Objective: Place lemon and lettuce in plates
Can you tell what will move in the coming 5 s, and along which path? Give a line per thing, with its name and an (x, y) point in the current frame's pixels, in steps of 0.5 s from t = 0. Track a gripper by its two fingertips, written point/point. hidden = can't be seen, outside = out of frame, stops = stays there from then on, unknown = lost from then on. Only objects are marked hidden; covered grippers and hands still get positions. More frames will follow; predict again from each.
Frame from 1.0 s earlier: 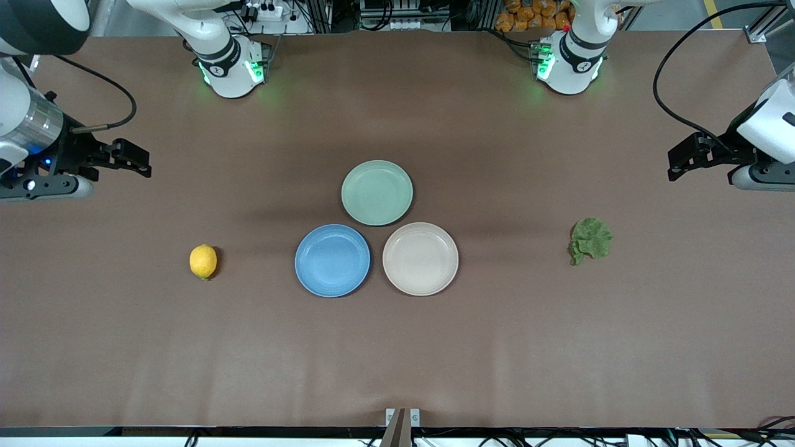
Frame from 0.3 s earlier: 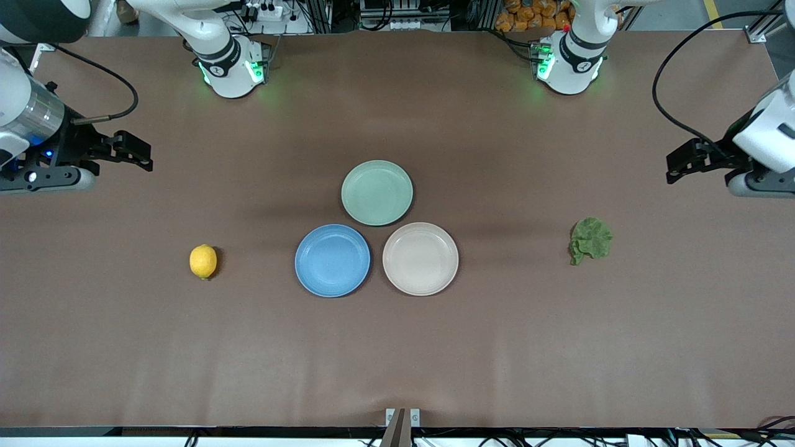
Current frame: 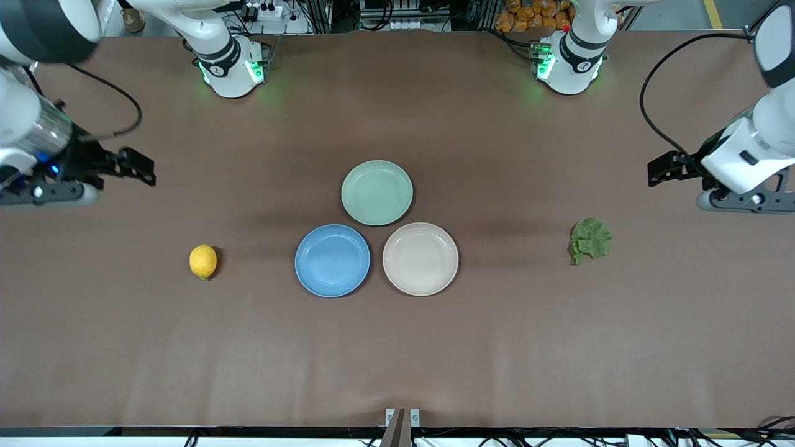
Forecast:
yellow lemon: (204, 261) (204, 261) (204, 261) (204, 261) (204, 261) (204, 261) (210, 258) (239, 258) (301, 257) (326, 259) (329, 259)
green lettuce leaf: (590, 240) (590, 240) (590, 240) (590, 240) (590, 240) (592, 243) (591, 252) (563, 258) (522, 263) (485, 267) (449, 266)
robot's left gripper: (651, 183)/(701, 186) (617, 208)/(659, 211) (593, 225)/(629, 228) (577, 238)/(610, 241) (572, 240)/(596, 243) (578, 244)/(585, 245) (585, 254)/(586, 254) (558, 257)/(560, 257) (519, 261)/(521, 261) (484, 266)/(485, 266) (445, 266)/(446, 266)
robot's right gripper: (107, 187)/(154, 183) (167, 246)/(206, 242) (181, 262)/(217, 256) (187, 261)/(221, 256) (182, 262)/(216, 256) (186, 261)/(219, 256) (198, 257)/(220, 254) (229, 255)/(250, 254) (304, 253)/(324, 256) (318, 254)/(338, 258) (309, 261)/(339, 267)

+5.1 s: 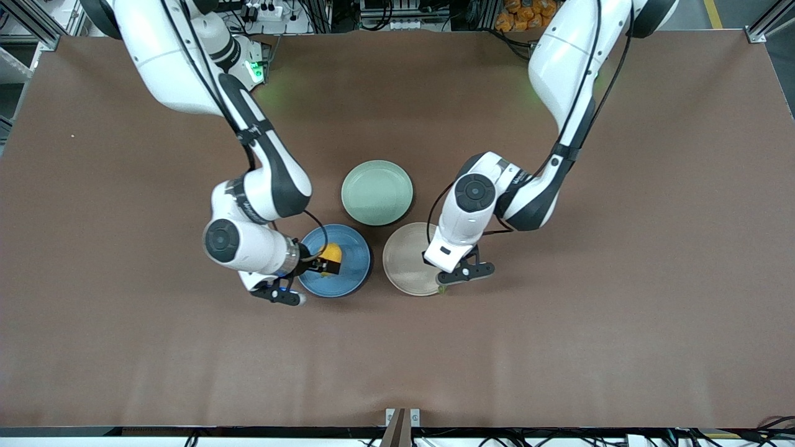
green lettuce leaf: (445, 266) (426, 260) (420, 262) stops
robot's left gripper: (441, 266)/(443, 265) (420, 259)/(425, 258) (429, 273)/(463, 270) (505, 245)/(551, 243) (597, 197)/(650, 196) (632, 174)/(688, 170) (648, 170)/(703, 168) (652, 155)/(709, 155) (654, 156)/(710, 155) (666, 161)/(722, 159) (661, 161)/(716, 159)
robot's right gripper: (305, 263)/(336, 268) (234, 258)/(270, 259) (140, 227)/(183, 220) (79, 179)/(128, 171) (78, 175)/(127, 168) (79, 174)/(128, 168) (80, 171)/(129, 165) (74, 173)/(123, 167) stops

